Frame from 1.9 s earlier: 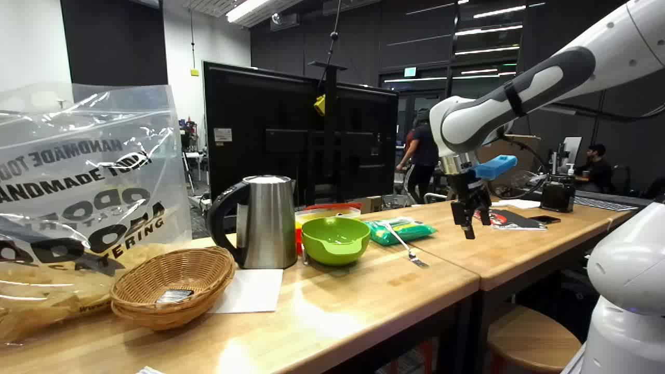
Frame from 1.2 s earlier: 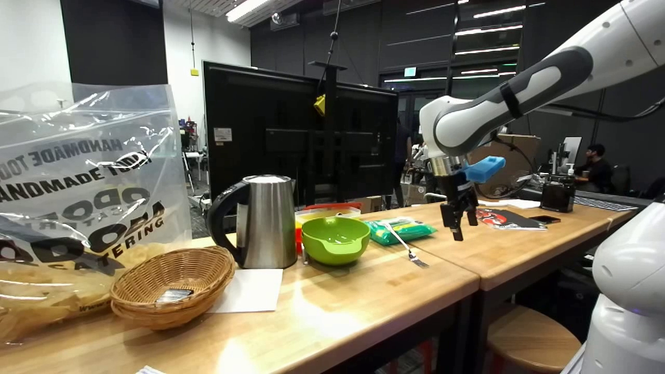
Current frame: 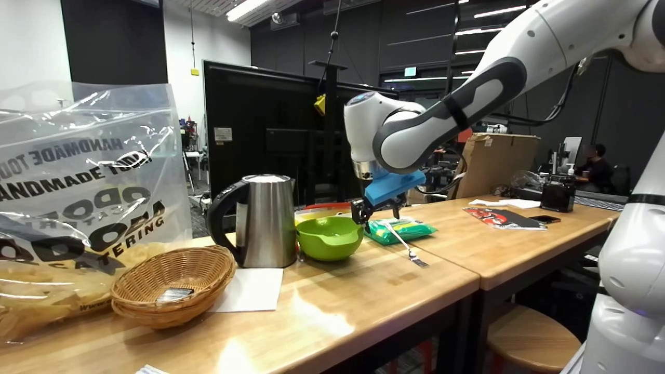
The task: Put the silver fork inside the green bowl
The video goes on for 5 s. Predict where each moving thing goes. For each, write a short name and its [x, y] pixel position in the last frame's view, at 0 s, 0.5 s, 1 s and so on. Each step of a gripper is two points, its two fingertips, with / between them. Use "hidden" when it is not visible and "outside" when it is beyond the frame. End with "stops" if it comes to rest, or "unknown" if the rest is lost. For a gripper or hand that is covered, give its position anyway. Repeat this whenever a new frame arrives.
gripper: [395, 218]/[368, 230] [410, 218]/[382, 233] [425, 221]/[397, 234] [421, 218]/[397, 227] [411, 223]/[389, 228] [408, 230]/[388, 235] [406, 223]/[385, 228] stops

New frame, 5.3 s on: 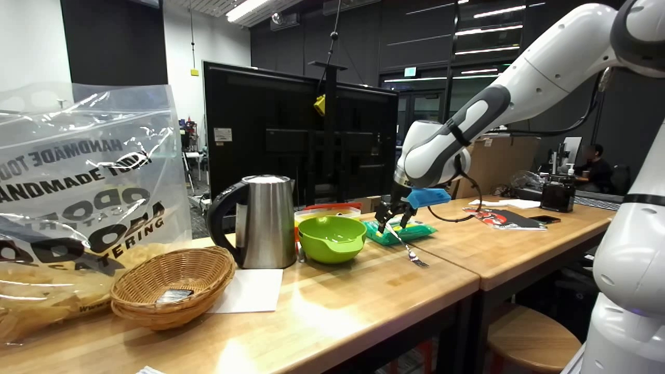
silver fork: [406, 247] [406, 247] [406, 247] [406, 247] [406, 246] [405, 241] [403, 235] [401, 227] [399, 216] [395, 199] [388, 186]
gripper: [401, 226]/[381, 231] [397, 228]/[380, 232] [389, 231]/[385, 232] [389, 230]/[385, 232] [389, 225]/[384, 226] [390, 214]/[385, 216] [390, 206]/[384, 208] [389, 195]/[383, 197] [386, 183]/[380, 186] [383, 166]/[377, 169] [375, 155]/[369, 159]

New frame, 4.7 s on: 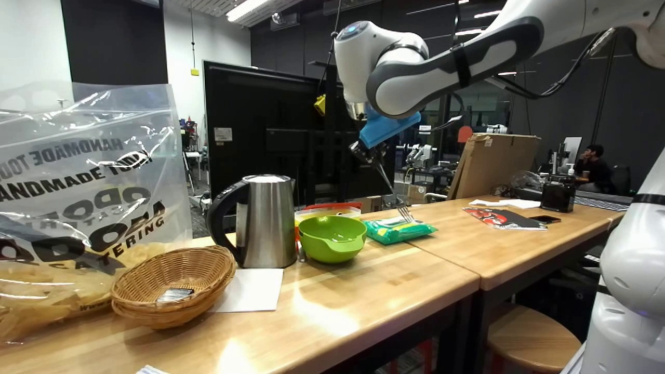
silver fork: [393, 192] [384, 184] [369, 180] [351, 181] [343, 188] [340, 196] [340, 204] [341, 208] [342, 211] [342, 214] [341, 218]
gripper: [380, 162]/[374, 165] [372, 152]/[366, 155] [358, 148]/[352, 150] [345, 148]/[339, 150] [340, 156]/[333, 157] [340, 165]/[333, 166] [341, 172]/[335, 172] [343, 175]/[336, 175] [344, 176]/[337, 176] [343, 181]/[337, 181] [343, 185]/[337, 185]

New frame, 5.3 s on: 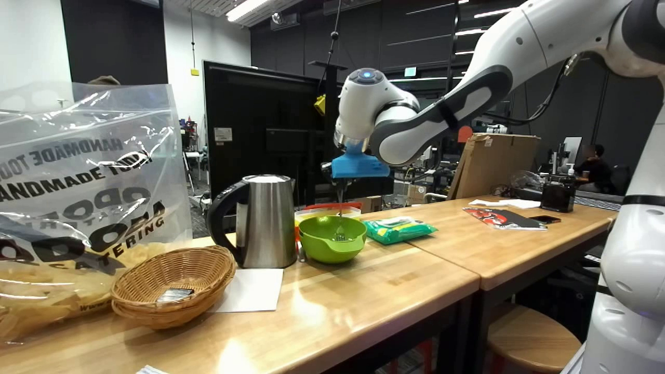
gripper: [343, 188]/[336, 188] [342, 192]/[335, 192] [341, 194]/[334, 194] [341, 198]/[334, 197] [341, 199]/[334, 198] [341, 202]/[335, 200] [349, 206]/[342, 204] [358, 208]/[352, 206] [360, 207]/[353, 205] [359, 202]/[353, 200] [357, 193]/[351, 191]

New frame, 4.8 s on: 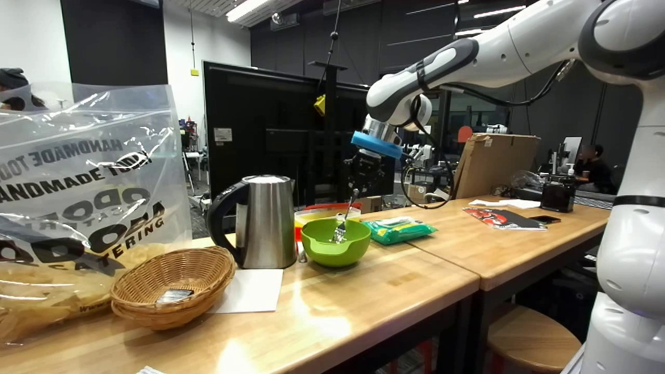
silver fork: [345, 219] [345, 208] [344, 202] [343, 203] [343, 208] [347, 215] [348, 213] [346, 216] [345, 221] [343, 224] [342, 225]
gripper: [358, 197]/[352, 195] [357, 189]/[351, 187] [355, 181]/[349, 179] [354, 178]/[348, 176] [352, 177]/[345, 176] [354, 180]/[347, 180] [354, 177]/[348, 177] [351, 182]/[344, 182] [349, 193]/[342, 193] stops

